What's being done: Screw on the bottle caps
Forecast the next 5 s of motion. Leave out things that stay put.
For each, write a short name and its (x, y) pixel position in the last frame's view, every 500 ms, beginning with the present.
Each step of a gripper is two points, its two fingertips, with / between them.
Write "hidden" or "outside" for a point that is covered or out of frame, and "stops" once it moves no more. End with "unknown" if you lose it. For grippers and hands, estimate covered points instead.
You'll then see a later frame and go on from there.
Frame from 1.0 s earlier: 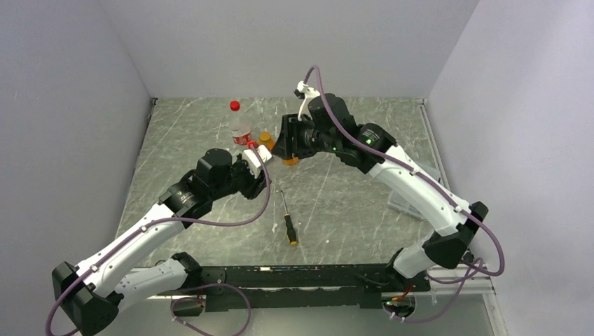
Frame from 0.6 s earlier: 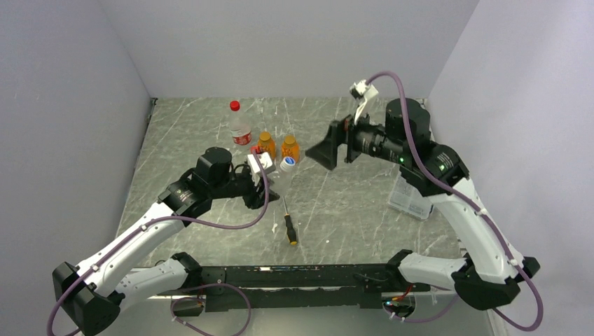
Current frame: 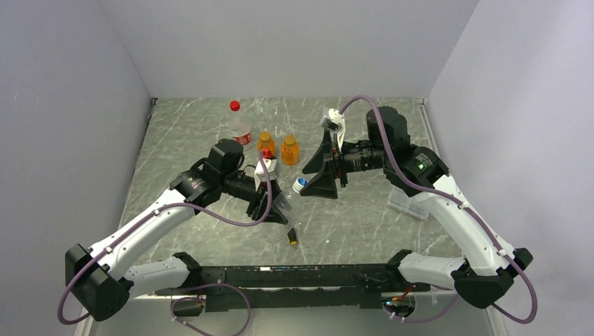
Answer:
clear bottle with blue-white cap: (286, 201) (284, 200) (274, 180) (267, 169) (280, 191) (284, 206) (284, 207) (283, 201) (280, 194) (276, 185) (274, 176)
robot's left gripper: (290, 210)/(287, 222) (290, 211)/(287, 222) (280, 183)/(284, 195) (265, 166)/(272, 176) (279, 187)/(282, 199) (290, 213)/(287, 225) (290, 214)/(286, 226) (290, 212)/(287, 224) (279, 182)/(283, 194) (276, 173)/(281, 185) (274, 174)/(280, 186)
robot's right gripper: (300, 191)/(302, 171) (297, 187)/(297, 180) (287, 162)/(291, 157) (275, 142)/(283, 140) (304, 156)/(322, 136) (295, 189)/(299, 167) (294, 194)/(294, 179) (293, 189)/(294, 181) (280, 161)/(286, 156) (276, 159)/(292, 153) (281, 156)/(289, 153)

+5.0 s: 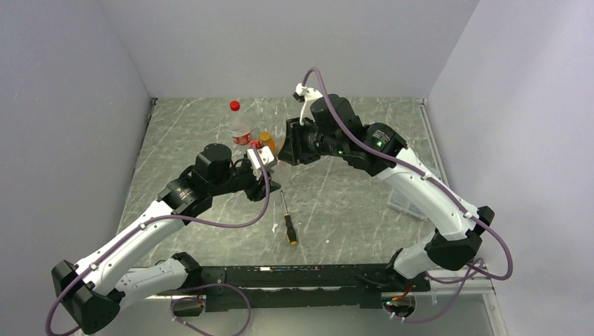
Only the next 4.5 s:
clear bottle with blue-white cap: (272, 176) (307, 160) (325, 150) (323, 157) stops
robot's left gripper: (274, 173)/(280, 186) (248, 153)/(271, 174) (232, 148)/(258, 164) (230, 149)/(256, 163) (230, 149)/(256, 163) (230, 150)/(256, 164) (230, 150)/(256, 164) (232, 152)/(258, 165) (235, 148)/(261, 161) (234, 135)/(263, 142)
robot's right gripper: (281, 155)/(289, 152) (315, 139)/(324, 137) (320, 133)/(329, 131) (320, 142)/(328, 140) (319, 142)/(329, 140) (319, 147)/(332, 144) (318, 148)/(332, 145) (316, 148)/(334, 144) (314, 134)/(342, 129) (326, 114)/(357, 113)

